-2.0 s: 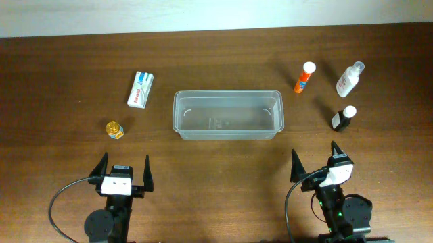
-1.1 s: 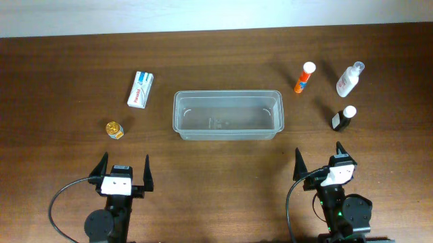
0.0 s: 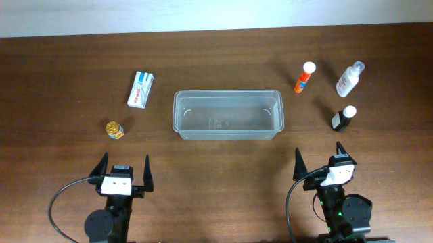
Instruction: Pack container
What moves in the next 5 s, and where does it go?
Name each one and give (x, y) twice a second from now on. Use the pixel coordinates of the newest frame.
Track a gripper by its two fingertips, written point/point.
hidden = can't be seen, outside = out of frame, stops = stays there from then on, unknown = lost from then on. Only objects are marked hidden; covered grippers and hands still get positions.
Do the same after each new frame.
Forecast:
robot's right gripper: (298, 150)/(333, 145) (297, 150)/(331, 145) (289, 153)/(322, 143) (303, 146)/(340, 135) (302, 135)/(339, 127) (298, 128)/(334, 121) (334, 107)/(374, 108) (343, 104)/(378, 110) (333, 108)/(364, 116) (334, 107)/(365, 117) (336, 107)/(367, 118)

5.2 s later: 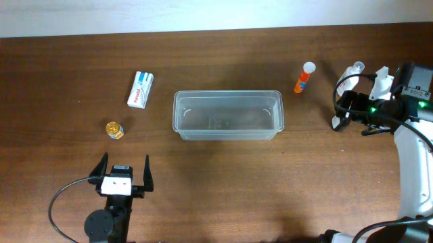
dark bottle with white cap: (343, 119) (343, 119) (343, 119) (343, 119) (343, 119) (343, 119) (343, 119) (341, 118) (323, 101) (293, 82) (267, 95)
robot's right gripper: (336, 105)/(368, 115) (335, 107)/(367, 113) (334, 112)/(364, 113) (332, 115)/(357, 115) (334, 114)/(354, 114) (331, 116)/(351, 117) (336, 115)/(347, 115) (339, 117)/(343, 117) (336, 99)/(340, 100) (289, 75)/(294, 74) (260, 87)/(266, 87)

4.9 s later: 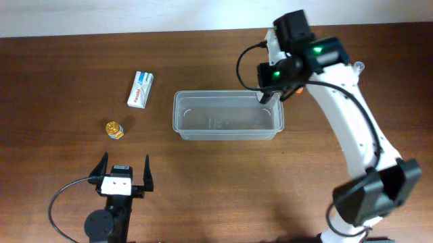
dark bottle with white cap: (269, 92) (263, 101) (264, 106) (265, 109) stops
robot's right gripper: (262, 84)/(267, 83) (256, 96)/(262, 96) (259, 101)/(264, 101) (259, 106)/(264, 106) (259, 105)/(265, 105) (259, 105)/(267, 104) (259, 105)/(269, 105) (259, 95)/(271, 94) (313, 60)/(351, 61) (379, 55)/(413, 61) (352, 57)/(385, 57)

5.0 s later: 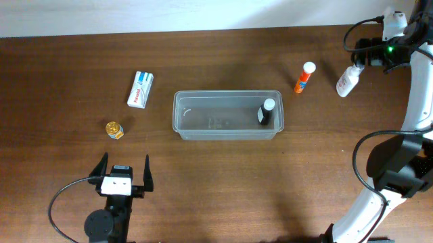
white bottle with clear cap: (349, 80) (349, 80) (349, 80) (349, 80) (349, 80) (349, 80) (356, 72) (352, 68) (321, 79) (290, 86) (259, 92)
robot's right gripper: (352, 57)/(385, 57) (341, 65)/(370, 65) (337, 73)/(362, 72) (342, 72)/(356, 72) (344, 72)/(354, 72) (345, 73)/(352, 73) (347, 70)/(352, 70) (367, 57)/(373, 58) (332, 71)/(337, 71) (271, 73)/(277, 72) (252, 83)/(257, 82)

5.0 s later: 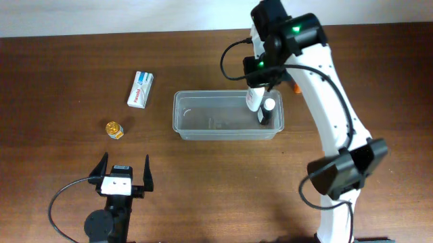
white bottle with clear cap: (256, 92) (253, 96) (254, 97) (254, 101) (253, 104) (258, 104) stops
robot's right gripper: (252, 83)/(257, 82) (247, 87)/(252, 87) (248, 88)/(254, 87) (248, 92)/(253, 91) (248, 96)/(253, 95) (252, 96)/(258, 96) (252, 96)/(260, 96) (249, 98)/(264, 97) (249, 68)/(277, 63) (318, 46)/(350, 50) (304, 60)/(328, 62)

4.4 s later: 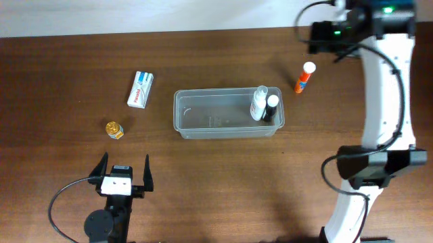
orange tube with white cap: (304, 78) (304, 78) (304, 78) (304, 78) (304, 78) (304, 78) (304, 78) (304, 78) (310, 86) (319, 90) (294, 97)
robot's right gripper: (311, 46)/(344, 49) (305, 57)/(332, 59) (299, 69)/(321, 71) (299, 68)/(317, 69) (294, 70)/(310, 70) (296, 72)/(308, 73) (299, 73)/(307, 73) (300, 75)/(306, 75) (306, 80)/(312, 80) (318, 83)/(325, 83) (290, 94)/(297, 93)

